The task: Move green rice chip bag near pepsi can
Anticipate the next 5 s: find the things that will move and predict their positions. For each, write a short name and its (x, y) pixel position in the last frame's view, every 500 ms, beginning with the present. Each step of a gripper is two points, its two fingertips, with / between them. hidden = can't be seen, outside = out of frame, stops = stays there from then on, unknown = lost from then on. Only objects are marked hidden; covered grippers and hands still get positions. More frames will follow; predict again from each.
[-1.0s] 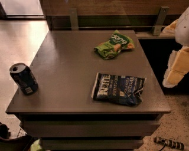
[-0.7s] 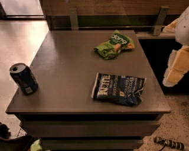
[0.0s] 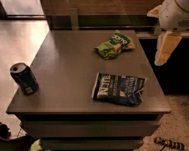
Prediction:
green rice chip bag: (115, 45) (115, 45) (115, 45) (115, 45) (115, 45) (114, 46) (114, 46) (113, 46) (112, 47) (112, 45) (113, 42)
robot gripper: (159, 64)/(148, 15) (144, 52)/(131, 9) (131, 48)/(119, 11) (127, 49)/(117, 15) (124, 51)/(116, 19) (119, 56)/(113, 28) (115, 60)/(110, 34) (114, 58)/(109, 38) (112, 56)/(108, 42) (112, 54)/(109, 42) (112, 49)/(110, 39)

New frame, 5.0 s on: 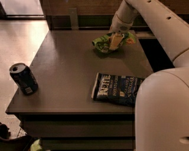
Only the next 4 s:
green rice chip bag: (113, 42) (110, 38) (104, 38) (94, 45) (84, 54) (70, 62) (61, 69) (60, 68) (58, 65)
robot gripper: (112, 49)/(110, 39) (108, 47)/(106, 36) (103, 48)/(100, 37) (95, 55)/(91, 45) (85, 64)/(81, 53) (76, 71)/(69, 59) (70, 77)/(60, 65) (69, 76)/(59, 64) (66, 75)/(56, 62)

